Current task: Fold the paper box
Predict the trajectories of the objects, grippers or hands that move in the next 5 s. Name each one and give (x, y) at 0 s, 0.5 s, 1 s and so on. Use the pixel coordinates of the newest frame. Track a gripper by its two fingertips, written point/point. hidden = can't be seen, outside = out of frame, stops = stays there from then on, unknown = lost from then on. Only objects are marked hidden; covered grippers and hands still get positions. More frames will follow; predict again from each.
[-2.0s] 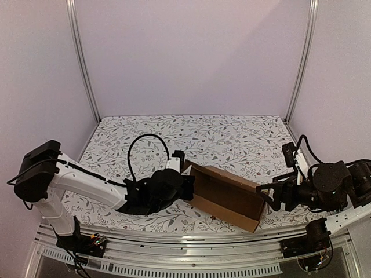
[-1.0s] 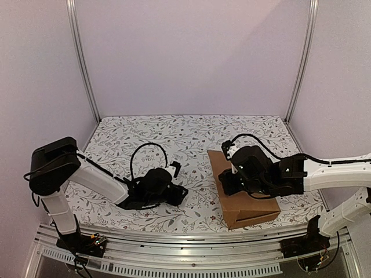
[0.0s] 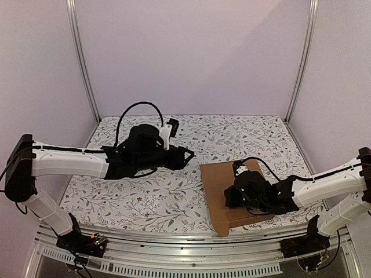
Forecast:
brown cardboard box: (237, 196) (237, 195) (237, 195) (236, 194) (230, 191) (217, 187) (203, 183) stops
robot's left gripper: (180, 151)/(192, 154) (201, 129)/(212, 132) (215, 142)/(224, 144) (212, 159)/(215, 159) (212, 165)/(213, 165) (195, 174)/(195, 174) (169, 186)/(169, 186) (158, 189)/(160, 189) (146, 176)/(157, 176) (145, 176)/(160, 172) (157, 182)/(169, 176)
robot's right gripper: (225, 192)/(225, 192) (245, 184)/(245, 184) (266, 212)/(266, 212) (265, 225)/(265, 225) (263, 212)/(263, 212) (257, 199)/(257, 199) (239, 191)/(239, 191) (247, 171)/(251, 170) (233, 170)/(244, 169) (233, 178)/(240, 179) (236, 179)/(238, 179)

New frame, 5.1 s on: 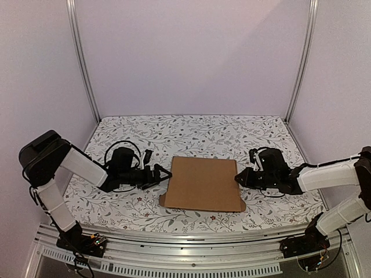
brown cardboard box: (203, 185) (206, 185) (206, 186) (205, 187) (201, 184) (194, 182) (189, 193) (186, 201) (187, 202) (188, 196) (191, 187)
robot's left gripper: (159, 181)/(171, 175) (171, 179)/(179, 170) (176, 181)/(181, 173) (175, 181)/(179, 173) (171, 180)/(173, 171) (166, 174)/(164, 162) (162, 180)/(159, 168) (163, 184)/(160, 173) (165, 187)/(162, 176) (165, 185)/(161, 170) (154, 166)/(160, 156)
robot's right gripper: (237, 179)/(238, 179) (242, 180)/(242, 180) (243, 180)/(243, 180) (243, 181)/(245, 182) (245, 161)/(255, 159) (250, 176)/(255, 150) (246, 215)/(245, 175) (231, 219)/(226, 192) (225, 209)/(223, 195) (227, 207)/(227, 191) (228, 209)/(233, 190)

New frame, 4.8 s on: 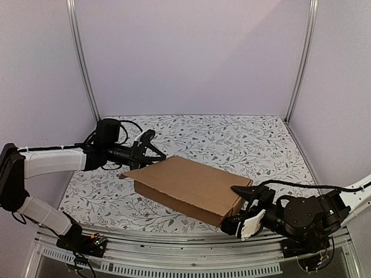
brown cardboard box: (188, 189) (198, 182) (197, 179) (183, 186) (176, 187) (174, 185) (173, 185) (174, 183) (179, 182) (182, 182) (183, 180)
robot's left gripper: (163, 171)/(165, 158) (134, 159)/(146, 154) (125, 151)/(137, 148) (125, 151)/(138, 149) (130, 158)/(136, 158) (133, 157)/(134, 157) (134, 159)/(134, 159) (133, 161)/(133, 161) (137, 164)/(137, 164) (140, 163)/(140, 163) (142, 162)/(142, 162)
robot's right gripper: (227, 208)/(231, 189) (233, 209)/(241, 190) (231, 202)/(238, 187) (214, 210)/(217, 196) (206, 211)/(208, 196) (203, 209)/(207, 194) (203, 209)/(207, 194) (203, 206)/(211, 188) (206, 200)/(217, 181) (207, 197)/(218, 182) (207, 196)/(218, 181)

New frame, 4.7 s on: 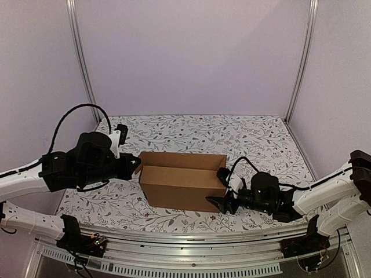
brown cardboard box: (183, 181) (184, 180) (184, 178) (181, 176) (177, 175) (176, 174) (176, 175) (177, 177) (180, 174) (191, 170) (189, 173)
robot's left gripper: (141, 162)/(141, 162) (144, 165)/(144, 165) (143, 160)/(143, 160) (140, 158)/(140, 158) (139, 156)/(139, 156) (141, 155)/(141, 155) (138, 154)/(138, 154) (136, 157)/(136, 157) (135, 152)/(136, 152) (135, 147)/(136, 147) (147, 151)/(148, 151)

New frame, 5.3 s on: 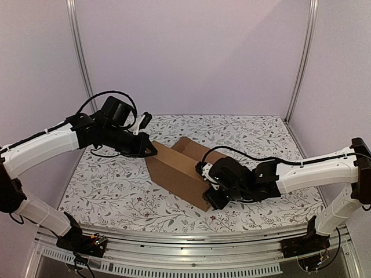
brown cardboard box: (187, 173) (188, 172) (188, 172) (189, 172) (189, 172) (188, 171) (192, 175) (201, 185) (201, 185) (199, 184) (198, 180)
robot's left gripper: (155, 153)/(156, 153) (161, 150)/(162, 149) (163, 149)/(164, 148) (165, 150)/(166, 150) (166, 149)/(166, 149) (165, 153)/(166, 153) (154, 161)/(159, 162) (139, 160)/(145, 161) (144, 164)/(150, 165) (150, 168)/(158, 168) (155, 166)/(157, 166)
robot's right gripper: (203, 199)/(215, 187) (204, 197)/(223, 179) (229, 178)/(252, 169) (230, 169)/(251, 172) (228, 169)/(236, 173) (229, 168)/(229, 168) (227, 150)/(227, 150) (224, 143)/(224, 143) (226, 143)/(226, 143) (230, 146)/(230, 146) (236, 147)/(236, 147)

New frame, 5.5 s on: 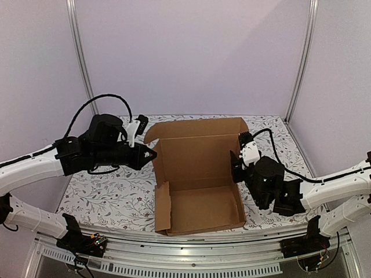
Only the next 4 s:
robot's left gripper: (156, 155)/(156, 155) (155, 150)/(155, 150) (154, 148)/(154, 148) (154, 149)/(154, 149) (132, 148)/(148, 152) (128, 191)/(143, 191) (149, 200)/(163, 197) (165, 193)/(172, 192) (171, 194)/(176, 193)
robot's right gripper: (230, 152)/(244, 148) (241, 149)/(265, 137) (238, 153)/(255, 143) (246, 148)/(246, 148) (245, 151)/(245, 151) (245, 151)/(245, 151) (244, 151)/(244, 151) (243, 155)/(243, 155) (243, 157)/(243, 157)

